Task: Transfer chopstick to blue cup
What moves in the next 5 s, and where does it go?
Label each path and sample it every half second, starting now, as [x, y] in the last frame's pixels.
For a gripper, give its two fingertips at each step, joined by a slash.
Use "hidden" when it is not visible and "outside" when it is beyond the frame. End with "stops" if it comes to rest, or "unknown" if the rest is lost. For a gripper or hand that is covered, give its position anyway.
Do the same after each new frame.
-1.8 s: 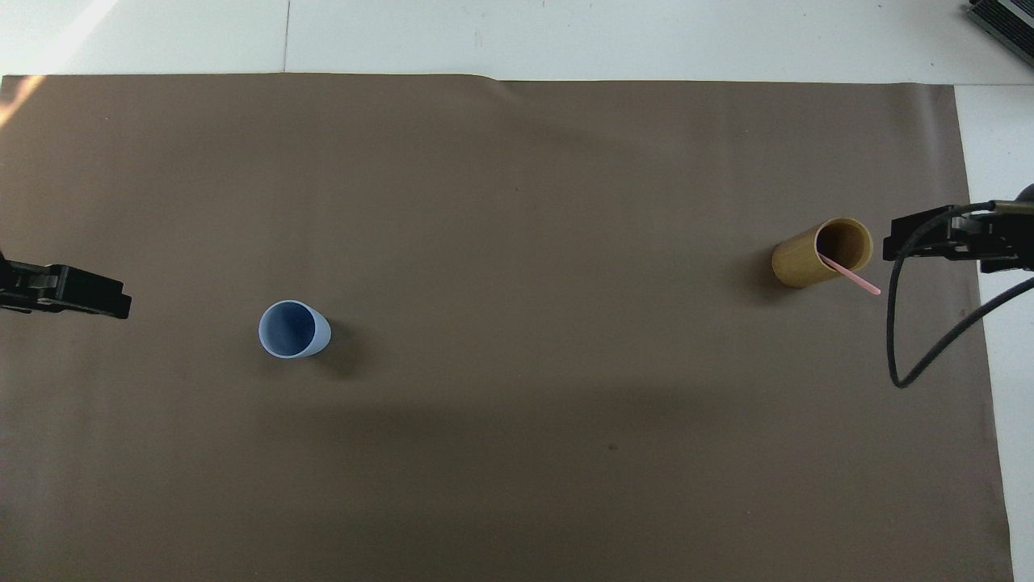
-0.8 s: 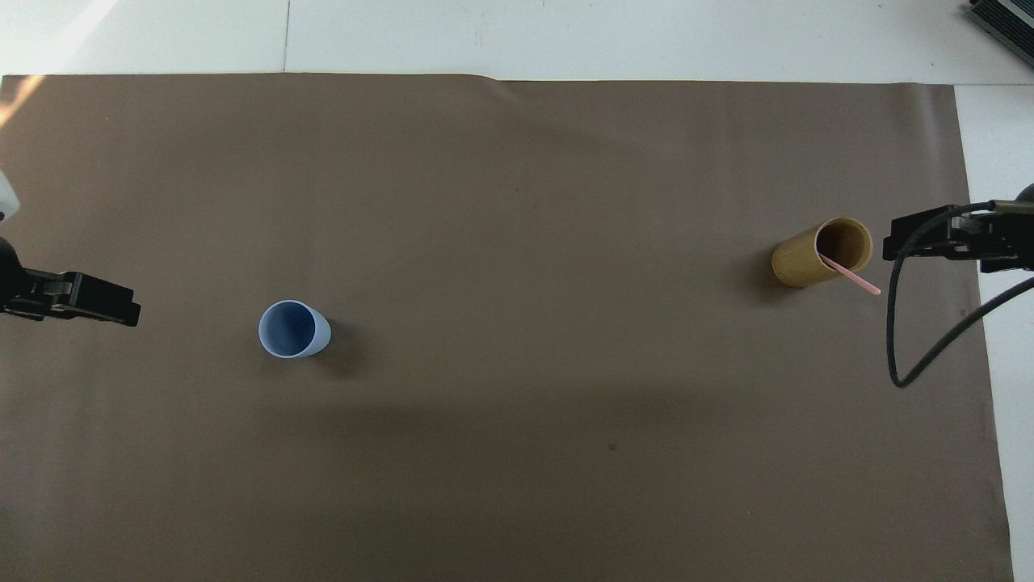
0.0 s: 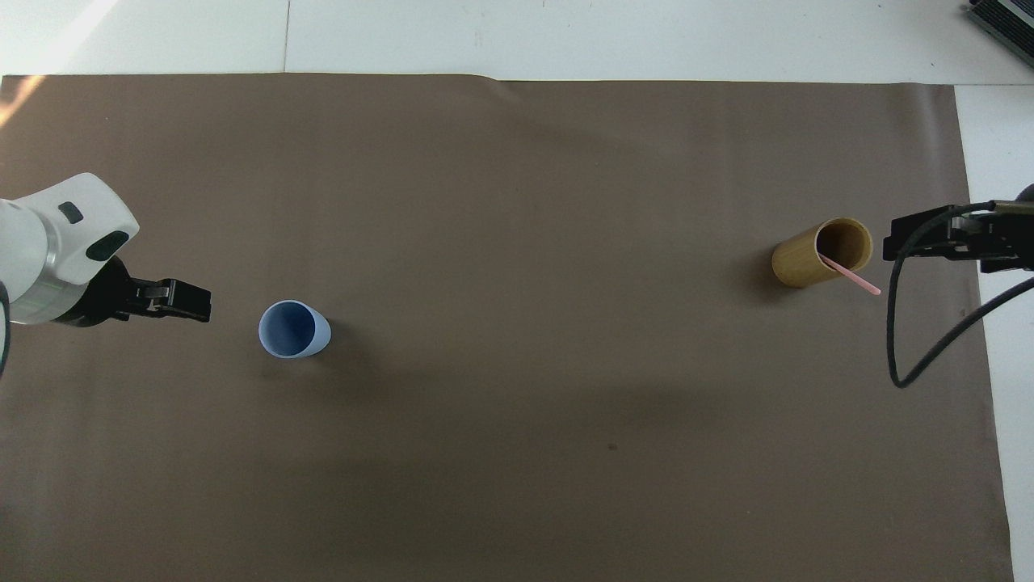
blue cup: [294, 330] [294, 330] [294, 330] [295, 330] [292, 304] [365, 291] [487, 323] [533, 332] [540, 328] [538, 324] [536, 321]
robot's left gripper: [202, 310]/[126, 309] [242, 316]/[174, 319] [281, 327]/[218, 328] [288, 330]/[259, 330] [271, 310]/[268, 311] [336, 284]/[332, 284] [473, 331]/[470, 331] [509, 327]/[506, 327] [511, 325]/[508, 325] [519, 324]/[499, 323] [518, 311]/[458, 310]
robot's right gripper: [983, 260]/[890, 249] [983, 260]/[890, 249] [983, 260]/[890, 249] [985, 264]/[892, 253] [1004, 254]/[911, 250] [1001, 253]/[909, 251] [981, 255]/[898, 257] [907, 270]/[845, 274] [877, 288]/[843, 291] [867, 287]/[861, 288] [930, 281]/[922, 282]

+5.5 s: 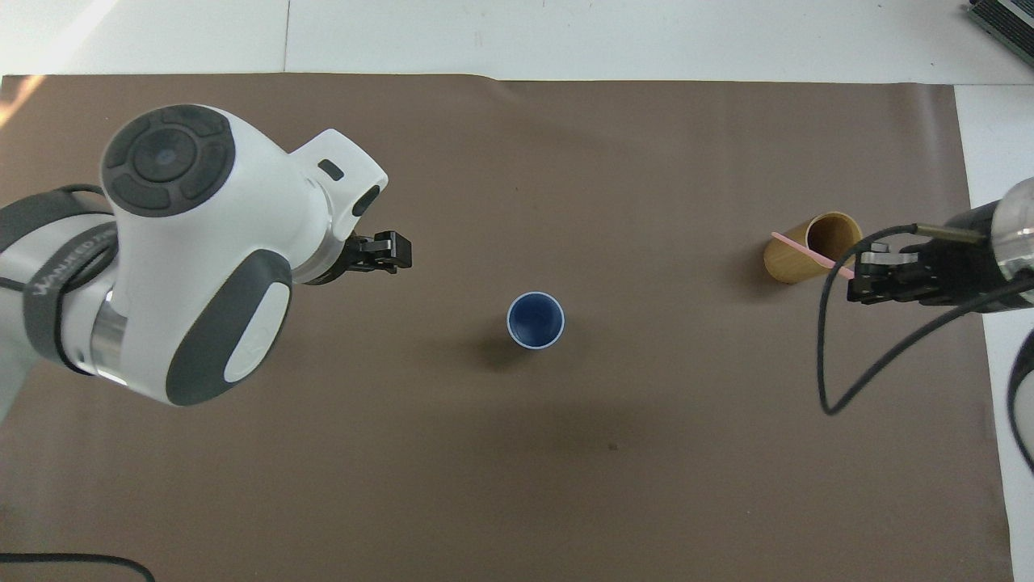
pink chopstick: [821, 259] [632, 299] [550, 321] [539, 326] [538, 325] [537, 329] [531, 340] stops
robot's left gripper: [390, 262]/[316, 268] [251, 265]/[175, 260] [167, 278]/[85, 268] [113, 303]/[16, 290] [105, 302]/[8, 290] [105, 303]/[9, 292] [103, 302]/[6, 292] [91, 301]/outside stops
robot's right gripper: [865, 292]/[857, 290] [625, 318]/[618, 313] [549, 338]/[543, 332] [548, 353]/[542, 347] [542, 341]/[537, 336] [542, 333]/[535, 326] [556, 341]/[522, 307] [650, 294]/[590, 249] [837, 267]/[754, 245] [929, 272]/[829, 266] [924, 262]/[825, 261]

